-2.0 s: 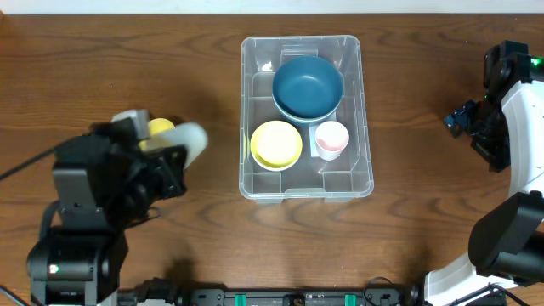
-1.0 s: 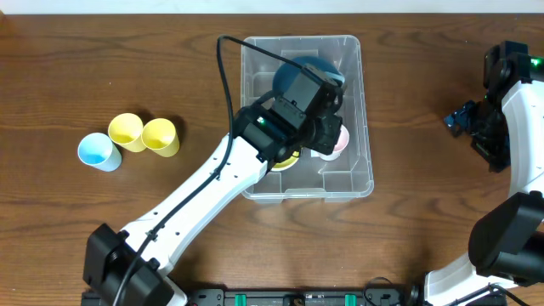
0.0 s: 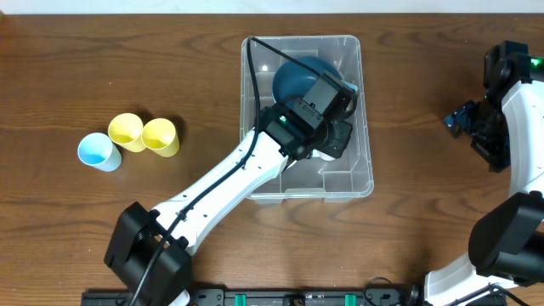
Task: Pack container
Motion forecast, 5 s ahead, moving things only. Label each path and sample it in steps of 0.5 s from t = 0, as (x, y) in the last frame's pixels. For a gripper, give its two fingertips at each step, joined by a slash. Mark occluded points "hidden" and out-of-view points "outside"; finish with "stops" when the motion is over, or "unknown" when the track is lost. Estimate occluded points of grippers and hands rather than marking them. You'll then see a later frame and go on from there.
yellow cup: (161, 137) (161, 137) (161, 137) (161, 137) (161, 137) (164, 136) (176, 125) (189, 115) hidden hidden hidden
robot's left gripper: (338, 133)/(339, 133) (324, 125)/(354, 140) (198, 91)/(246, 89) (145, 109)/(190, 100) (160, 128)/(200, 120) (167, 142)/(205, 135) (182, 139)/(191, 137) (188, 123)/(189, 123) (298, 117)/(298, 117) (335, 130)/(336, 131) (336, 129)/(338, 130)

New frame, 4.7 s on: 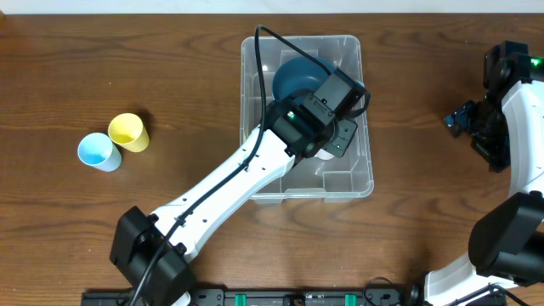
yellow cup: (128, 133) (128, 133) (128, 133) (128, 133) (128, 133) (129, 133) (132, 133) (156, 124) (206, 103) (257, 82) hidden
robot's left gripper: (336, 129)/(337, 129) (334, 129)/(340, 132) (296, 114)/(336, 132) (95, 115)/(141, 92) (99, 129)/(137, 105) (135, 129)/(171, 111) (143, 128)/(169, 115) (155, 124)/(158, 123) (154, 112)/(155, 111) (259, 90)/(260, 91) (342, 129)/(342, 129)

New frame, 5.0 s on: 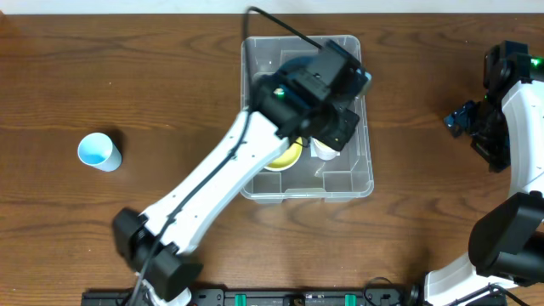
light blue cup: (99, 152) (99, 152) (99, 152) (99, 152) (99, 152) (99, 152) (99, 152) (99, 152) (99, 153) (114, 155) (192, 152)
robot's left gripper: (342, 129)/(342, 129) (328, 125)/(354, 141) (240, 101)/(286, 111) (67, 146)/(106, 111) (62, 183)/(87, 144) (74, 179)/(94, 140) (75, 190)/(92, 153) (78, 186)/(92, 153) (85, 176)/(90, 164) (96, 169)/(96, 168) (111, 104)/(112, 103)

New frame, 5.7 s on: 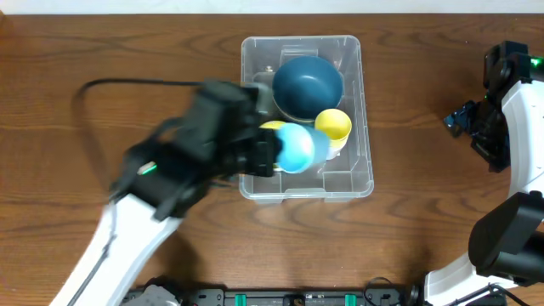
light blue cup: (302, 147) (318, 156) (319, 166) (321, 170) stops
robot's left gripper: (280, 146)/(281, 146) (296, 156)/(297, 156) (306, 168)/(306, 168) (298, 159)/(301, 160) (290, 162)/(305, 166) (292, 108)/(315, 112) (298, 116)/(320, 121) (299, 122)/(321, 126) (307, 123)/(314, 125) (309, 126)/(315, 127) (313, 126)/(313, 126)

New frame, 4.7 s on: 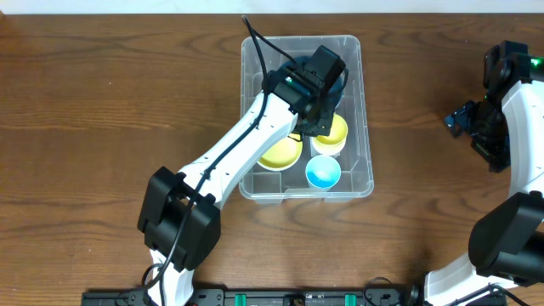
yellow cup: (330, 130) (332, 128) (332, 128) (332, 127) (332, 127) (332, 127) (332, 127) (335, 129) (337, 131) (332, 119) (322, 107)
robot's left gripper: (312, 126)/(313, 126) (314, 123)/(314, 123) (315, 118)/(315, 118) (300, 91)/(326, 97) (300, 119)/(321, 122) (304, 119)/(316, 121) (306, 120)/(317, 123) (307, 125)/(318, 127) (321, 130)/(322, 130) (309, 118)/(310, 118) (308, 92)/(309, 92)

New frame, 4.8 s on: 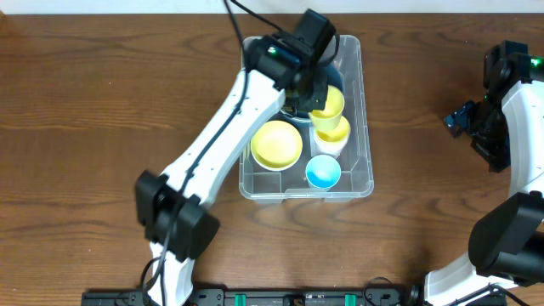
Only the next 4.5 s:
yellow cup: (326, 108) (305, 126) (313, 150) (319, 156) (322, 157) (325, 158) (321, 169) stops
robot's left gripper: (308, 102)/(308, 102) (291, 113)/(292, 113) (291, 143)/(292, 143) (301, 147)/(302, 147) (303, 148)/(304, 148) (307, 148)/(308, 149) (301, 146)/(317, 149) (237, 125)/(286, 128) (163, 165)/(222, 164) (123, 205)/(183, 221)

